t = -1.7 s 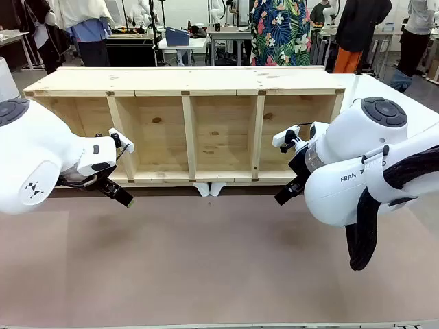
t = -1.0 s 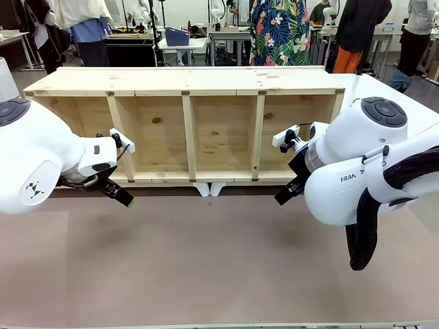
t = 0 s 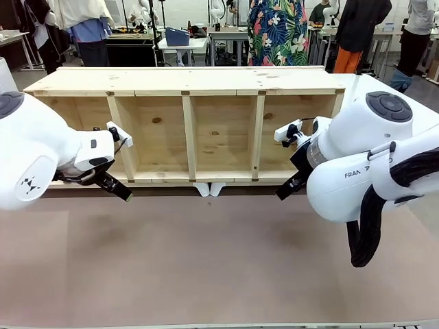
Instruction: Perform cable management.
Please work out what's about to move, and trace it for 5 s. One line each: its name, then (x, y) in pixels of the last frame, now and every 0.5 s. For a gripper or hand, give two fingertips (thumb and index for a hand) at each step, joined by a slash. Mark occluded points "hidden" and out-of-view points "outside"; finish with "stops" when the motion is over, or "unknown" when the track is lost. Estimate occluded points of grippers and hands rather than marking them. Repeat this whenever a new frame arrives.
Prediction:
hand on the left: outside outside outside outside outside outside outside (290, 23)/(292, 29) (187, 15)/(184, 20) outside outside
hand on the right: outside outside outside outside outside outside (354, 114)/(361, 112) (301, 50)/(307, 56) outside outside outside
robot's left gripper: (132, 200)/(109, 185) (129, 181)/(104, 165) (115, 161)/(87, 144) (86, 144)/(54, 127) (45, 128)/(5, 116) (27, 129)/outside stops
robot's right gripper: (303, 182)/(280, 198) (315, 161)/(289, 176) (336, 139)/(306, 155) (370, 128)/(333, 143) (390, 122)/(348, 135) stops

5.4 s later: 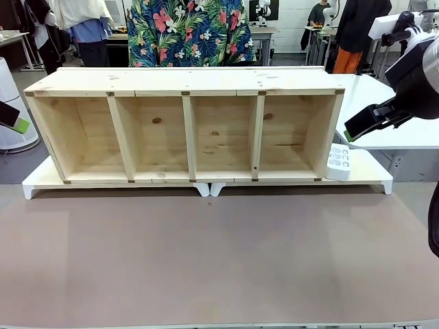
black power cable with plug: hidden hidden hidden hidden (150, 189) (147, 197) (145, 204) (142, 213) (135, 221) (131, 225) (130, 225)

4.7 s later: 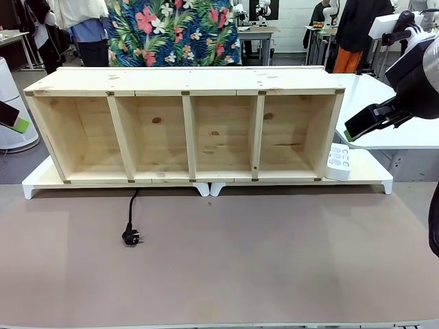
robot's right gripper: (391, 124)/(349, 136) (391, 124)/(349, 136) (389, 123)/(347, 136) (375, 118)/(334, 133) (344, 108)/(301, 122) (292, 112)/(249, 117) (248, 122)/(205, 120) (223, 136)/(180, 136) (207, 145)/(165, 144) stops

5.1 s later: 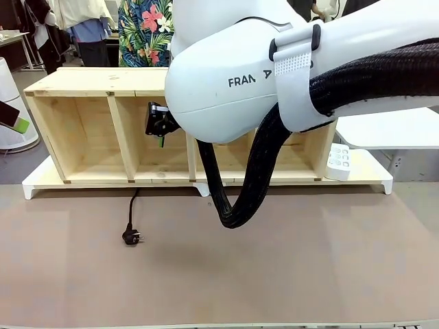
robot's right gripper: (205, 144)/(163, 144) (193, 147)/(151, 146) (155, 156)/(111, 156) (151, 169)/(111, 171) (147, 182)/(109, 187) (144, 190)/(107, 195) (143, 189)/(107, 195) (145, 195)/(109, 201) (146, 228)/(112, 233) (145, 227)/(111, 232) (145, 229)/(117, 235)

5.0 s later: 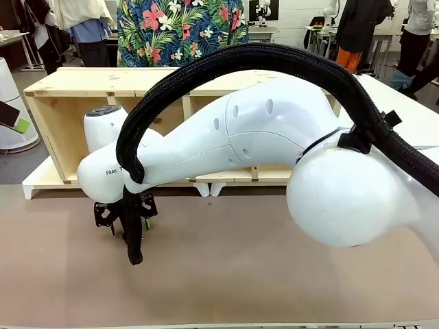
black power cable with plug: (130, 225) (131, 225) (131, 224) (132, 223) (132, 223) (132, 223) (131, 225) (128, 232) (149, 238) (163, 242) (176, 246)
robot's right gripper: (145, 229)/(117, 235) (138, 231)/(127, 233) (135, 231)/(130, 232) (135, 231)/(130, 232) (135, 231)/(130, 232) (135, 231)/(130, 232) (135, 232)/(130, 233) (132, 242)/(127, 244) (161, 245)/(155, 247) (175, 257)/(169, 258) (192, 268)/(186, 268)

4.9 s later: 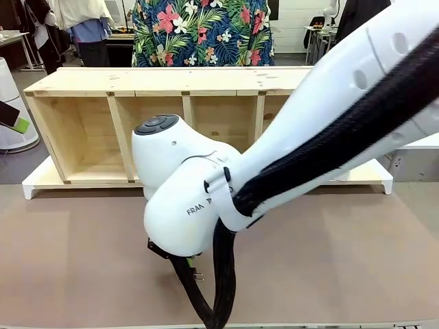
black power cable with plug: (175, 245) (182, 249) (182, 249) (200, 249) (219, 246) (241, 235) (253, 222) (266, 210) (283, 203) (298, 200) (303, 199)
robot's right gripper: (188, 265)/(182, 266) (195, 270)/(189, 271) (195, 270)/(189, 270) (213, 276)/(207, 276) (238, 277)/(232, 276) (262, 269)/(256, 267) (277, 254)/(271, 251) (299, 236)/(292, 233) (339, 229)/(332, 227) (366, 220)/(359, 219) (367, 219)/(360, 218)

